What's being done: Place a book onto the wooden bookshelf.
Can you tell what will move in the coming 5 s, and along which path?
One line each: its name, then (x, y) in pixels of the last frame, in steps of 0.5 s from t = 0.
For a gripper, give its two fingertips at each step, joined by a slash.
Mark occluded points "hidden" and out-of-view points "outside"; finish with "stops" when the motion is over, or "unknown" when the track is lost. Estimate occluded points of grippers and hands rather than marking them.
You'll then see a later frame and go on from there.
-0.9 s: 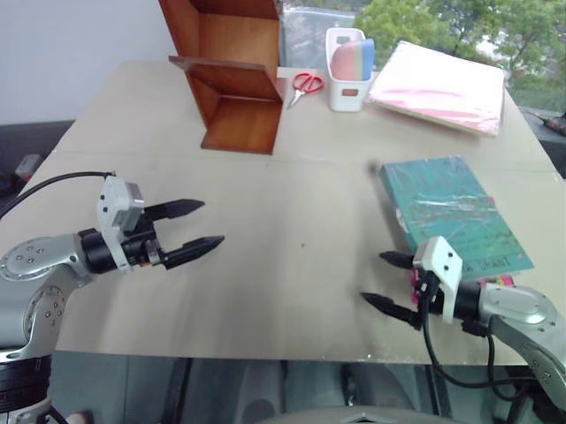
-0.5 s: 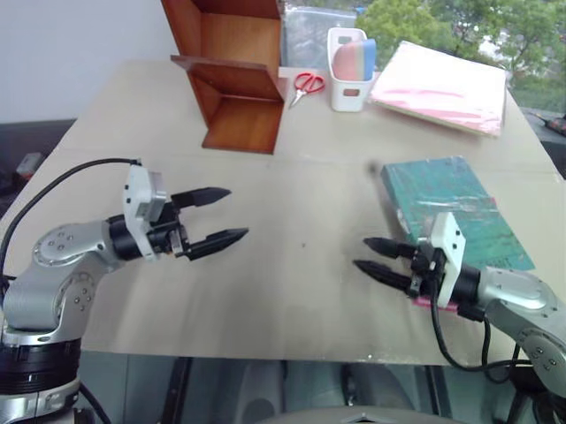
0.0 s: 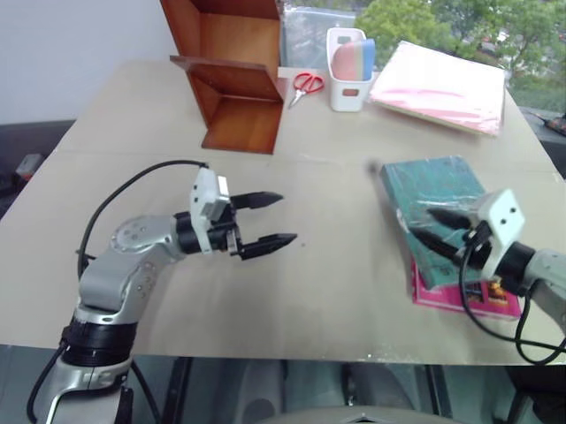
teal book: (450, 221) (450, 221) (450, 221) (423, 222) (392, 227) (398, 228) (400, 229) (401, 229) (402, 230) (395, 223) (339, 183)
pink book: (457, 254) (457, 254) (457, 254) (436, 251) (407, 254) (413, 255) stops
left gripper: (284, 196)/(297, 236) (285, 198)/(298, 237) (278, 202)/(291, 244) (273, 210)/(281, 255) (272, 216)/(280, 261) (289, 222)/(297, 256) (338, 233)/(331, 236) (358, 223)/(350, 232) (376, 217)/(368, 227) (368, 216)/(363, 224) (316, 190)/(314, 198)
right gripper: (427, 210)/(409, 229) (518, 201)/(505, 210) (514, 227)/(507, 244) (480, 232)/(475, 250) (460, 227)/(449, 248) (505, 214)/(470, 243) (475, 246)/(444, 294) (466, 246)/(432, 294) (458, 243)/(422, 290) (446, 235)/(411, 282) (427, 221)/(398, 269)

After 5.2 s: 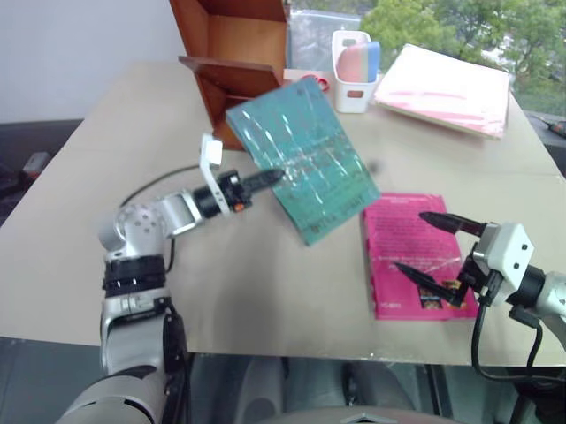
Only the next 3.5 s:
teal book: (303, 159) (281, 131) (326, 45) (324, 24) (267, 36) (233, 49) (233, 52) (233, 56)
left gripper: (286, 173)/(284, 181) (267, 159)/(266, 167) (307, 51)/(303, 67) (309, 14)/(303, 36) (266, 26)/(261, 50) (241, 46)/(237, 79) (245, 119)/(255, 150) (249, 192)/(272, 221)
right gripper: (418, 215)/(393, 262) (408, 208)/(385, 255) (404, 201)/(382, 249) (407, 178)/(380, 225) (413, 146)/(377, 193) (422, 130)/(381, 175) (444, 169)/(409, 207) (466, 208)/(437, 239)

